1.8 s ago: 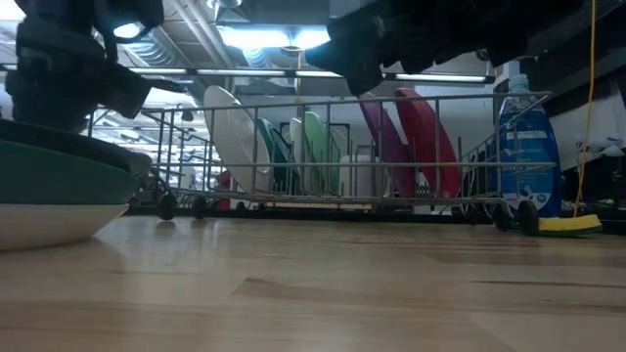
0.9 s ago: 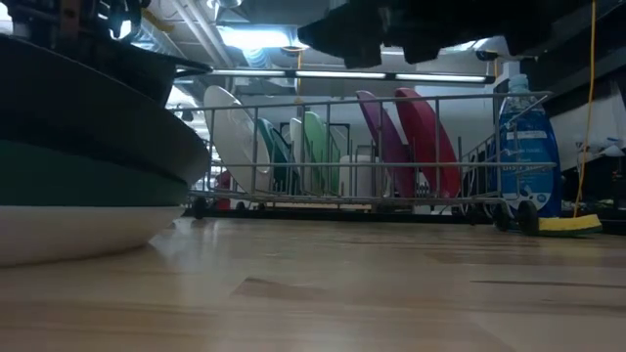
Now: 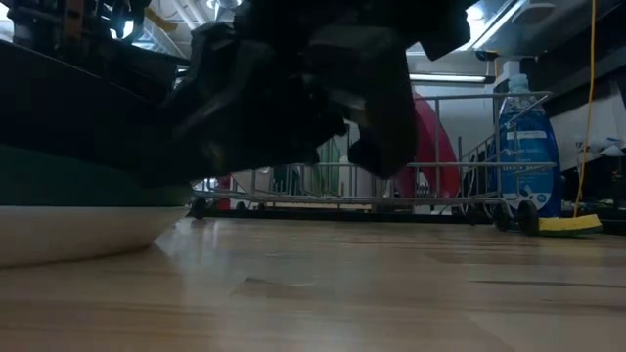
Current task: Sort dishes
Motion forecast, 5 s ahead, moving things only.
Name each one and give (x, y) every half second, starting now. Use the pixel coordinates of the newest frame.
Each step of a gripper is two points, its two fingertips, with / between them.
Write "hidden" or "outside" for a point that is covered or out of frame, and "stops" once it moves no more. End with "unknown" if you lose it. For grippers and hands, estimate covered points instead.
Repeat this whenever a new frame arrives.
black plate: (15, 135) (20, 117) (50, 100) (89, 85) (144, 72) (186, 62) (197, 61) (208, 59) (213, 60) (208, 68) (202, 77)
dark green plate: (7, 183) (15, 178) (33, 174) (54, 171) (74, 169) (83, 168) (83, 168) (83, 168) (83, 168) (82, 170) (80, 175)
cream plate: (12, 234) (18, 234) (31, 234) (48, 235) (67, 235) (76, 235) stops
left gripper: (47, 134)/(81, 129) (44, 122)/(78, 117) (59, 79)/(90, 71) (68, 54)/(98, 44) outside outside outside (122, 5)/(147, 0) (135, 34)/(156, 9) (154, 52)/(165, 23) (165, 53)/(173, 32)
right gripper: (139, 178)/(152, 127) (156, 112)/(152, 78) (178, 73)/(173, 45) (204, 37)/(200, 15) (239, 14)/(234, 0) (262, 6)/(257, 0) (269, 7)/(265, 0) (277, 9)/(272, 0) (284, 15)/(278, 0) (294, 17)/(289, 0) outside

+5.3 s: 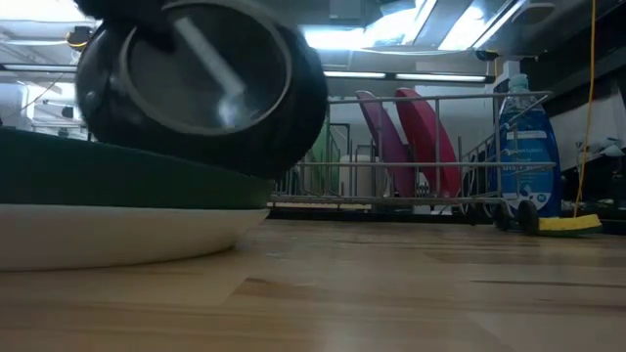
black plate: (201, 84) (252, 7) (253, 21) (261, 73) (268, 97) (270, 120) (272, 140) stops
left gripper: (172, 51)/(178, 34) (215, 0)/(227, 0) (234, 17)/(244, 15) (243, 58)/(253, 51) (250, 82)/(262, 74) (254, 103)/(267, 94) (255, 119)/(274, 110) (251, 106)/(282, 98) (246, 91)/(275, 85) (238, 82)/(261, 76) (230, 73)/(248, 67)

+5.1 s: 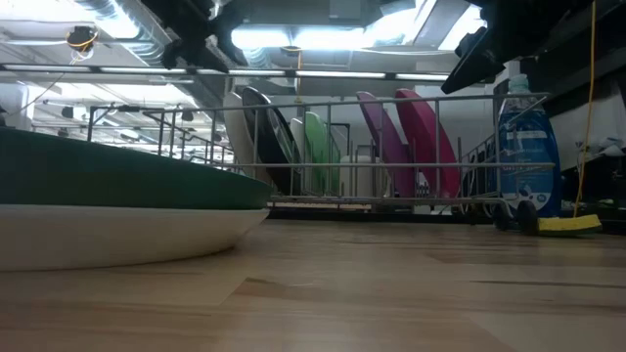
left gripper: (228, 71)/(246, 66) (222, 89)/(238, 81) (220, 102)/(237, 96) (224, 104)/(241, 103) (224, 102)/(237, 101) (217, 102)/(238, 97) (210, 94)/(236, 85) (187, 57)/(206, 46) (98, 44)/(129, 42) (35, 75)/(65, 68) (0, 113)/(9, 104)
right gripper: (441, 89)/(446, 93) (441, 89)/(446, 93) (441, 89)/(446, 93) (441, 89)/(446, 93) (441, 89)/(446, 93) (441, 89)/(446, 93) (441, 89)/(446, 93) (445, 88)/(450, 92) (458, 80)/(464, 84) (444, 59)/(452, 65) (436, 47)/(443, 54)

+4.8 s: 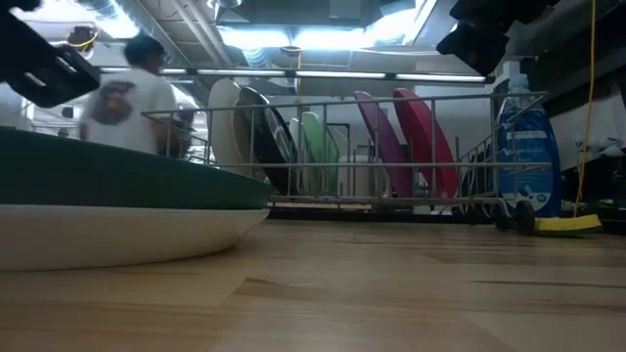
blue plate: hidden hidden hidden (117, 135) (132, 166) (162, 106) (260, 30) (307, 19) (322, 51) (337, 83) (337, 115)
dark green plate: (78, 179) (78, 179) (78, 179) (110, 185) (125, 179) (142, 164) (117, 168) (108, 169) stops
cream plate: (80, 235) (80, 235) (80, 235) (80, 235) (91, 234) (100, 234) stops
left gripper: (0, 108)/(15, 98) (0, 122)/(0, 112) (0, 147)/(0, 137) (10, 156)/(34, 142) (5, 161)/(24, 152) (78, 90)/(88, 64) (211, 26)/(224, 18) (277, 9)/(291, 6) (299, 24)/(310, 17) (321, 39)/(330, 27) (324, 62)/(335, 53)
right gripper: (436, 47)/(443, 54) (436, 47)/(443, 54) (436, 47)/(443, 54) (436, 47)/(443, 54) (436, 47)/(443, 54) (445, 20)/(465, 41) outside outside outside outside (441, 12)/(447, 16)

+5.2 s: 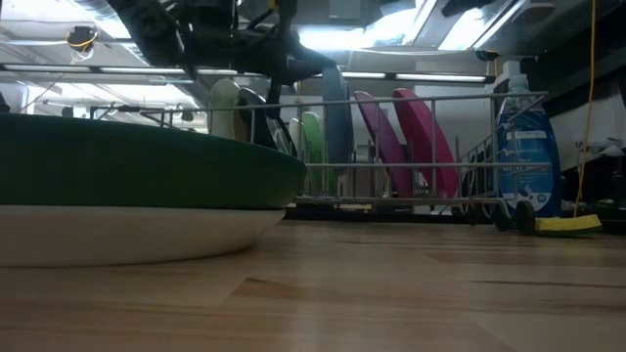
black plate: (268, 141) (266, 141) (265, 141) (264, 141) (257, 140) (254, 139) (251, 139) (248, 139) (245, 138) (244, 138) (239, 137)
blue plate: (337, 128) (334, 131) (333, 131) (333, 130) (329, 137) (327, 137) (324, 138) (322, 137) (319, 135) (317, 134) (314, 131)
large white plate: (237, 136) (235, 136) (234, 136) (233, 136) (228, 135) (225, 135) (223, 134) stops
wire dish rack: (341, 158) (339, 158) (338, 158) (337, 158) (334, 157) (331, 157) (329, 157) stops
left gripper: (326, 71)/(337, 64) (318, 81)/(338, 66) (317, 82)/(338, 66) (316, 86)/(339, 67) (314, 94)/(338, 80) (312, 90)/(334, 76) (310, 87)/(329, 71) (307, 85)/(324, 69) (300, 88)/(319, 73) (298, 86)/(318, 72) (294, 79)/(315, 66)
right gripper: (441, 12)/(447, 16) (440, 22)/(446, 26) outside (322, 39)/(330, 51) (317, 77)/(329, 86) (318, 78)/(329, 88) (318, 79)/(330, 90) (317, 79)/(329, 90) (309, 73)/(321, 84) (312, 76)/(323, 86) (319, 80)/(330, 86)

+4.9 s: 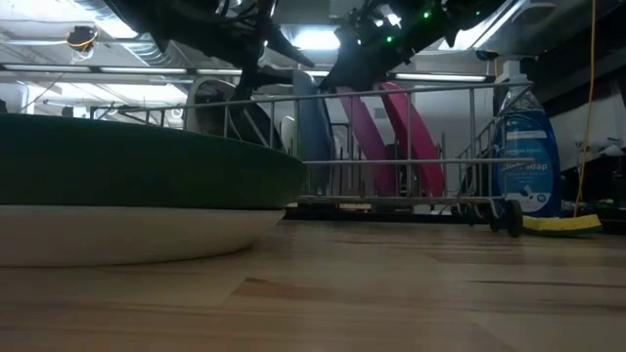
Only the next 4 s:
black plate: (240, 137) (238, 137) (238, 137) (238, 137) (238, 137) (238, 137) (241, 137) (251, 138) (253, 138)
blue plate: (314, 132) (314, 130) (312, 133) (311, 136) (310, 136) (310, 136) (309, 138) (289, 138) (277, 143)
left gripper: (294, 79)/(315, 66) (292, 80)/(316, 66) (291, 82)/(315, 68) (291, 84)/(315, 70) (291, 85)/(315, 71) (291, 86)/(315, 72) (290, 85)/(312, 76) (289, 72)/(303, 57) (279, 61)/(288, 44)
right gripper: (319, 87)/(330, 92) (311, 62)/(323, 73) (302, 66)/(315, 78) (307, 78)/(320, 90) (308, 79)/(319, 91) (308, 81)/(319, 92) (310, 84)/(321, 94) stops

